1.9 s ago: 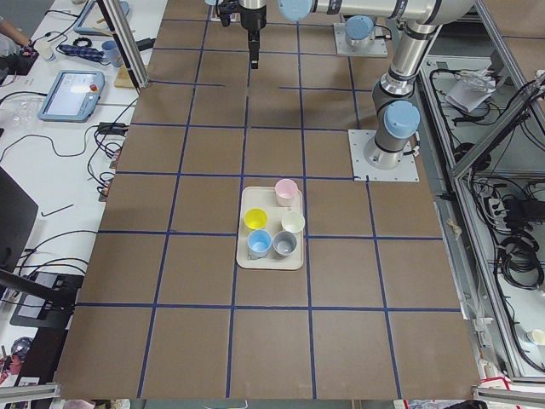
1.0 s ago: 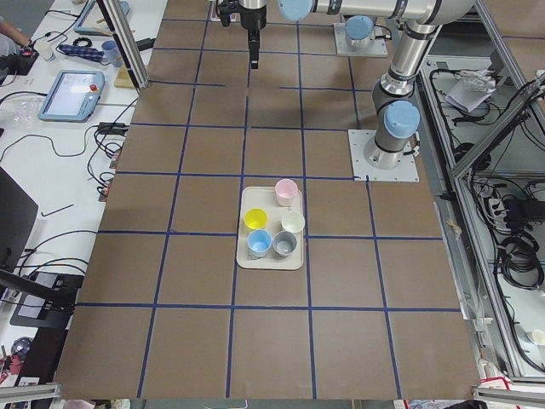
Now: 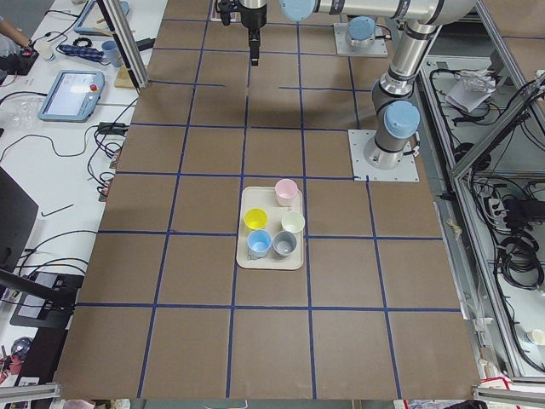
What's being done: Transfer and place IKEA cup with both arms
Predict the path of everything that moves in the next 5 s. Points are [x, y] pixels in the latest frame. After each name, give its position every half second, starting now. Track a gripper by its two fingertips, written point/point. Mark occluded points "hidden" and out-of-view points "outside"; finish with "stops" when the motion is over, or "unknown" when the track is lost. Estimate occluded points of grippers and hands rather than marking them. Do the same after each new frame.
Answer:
robot's left gripper: [255, 67]/[254, 49] [255, 59]/[251, 35] [253, 28]/outside [250, 21]/outside [249, 22]/outside [249, 8]/outside [257, 3]/outside outside outside outside outside

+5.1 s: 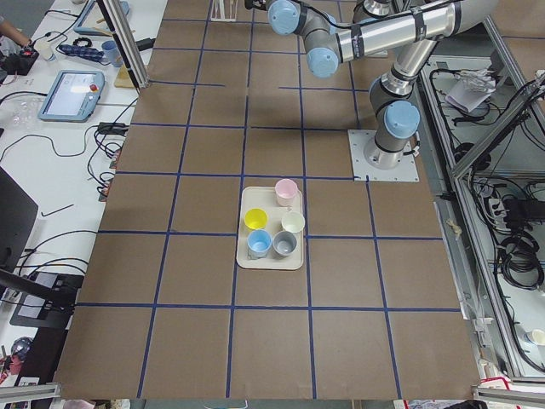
light blue cup: hidden hidden hidden hidden hidden hidden hidden hidden hidden [253, 81] [250, 123]
robot's left gripper: outside outside outside outside outside outside outside outside [247, 26]/[247, 25] [251, 78]/[251, 78] [251, 143]/[251, 142]
robot's right gripper: outside outside outside outside outside outside outside outside outside/[273, 6] outside outside

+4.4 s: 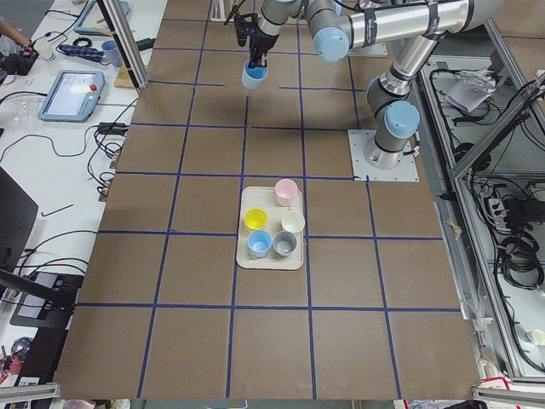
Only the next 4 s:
light blue cup: [254, 75] [250, 117] [247, 159] [244, 195] [248, 193] [250, 191] stops
robot's left gripper: [250, 69]/[250, 69] [252, 135]/[252, 135] [243, 173]/[243, 172] [247, 189]/[247, 189] [251, 187]/[251, 187] [252, 191]/[253, 186] [249, 183]/[250, 162] [240, 154]/[242, 134] [236, 87]/[234, 70]

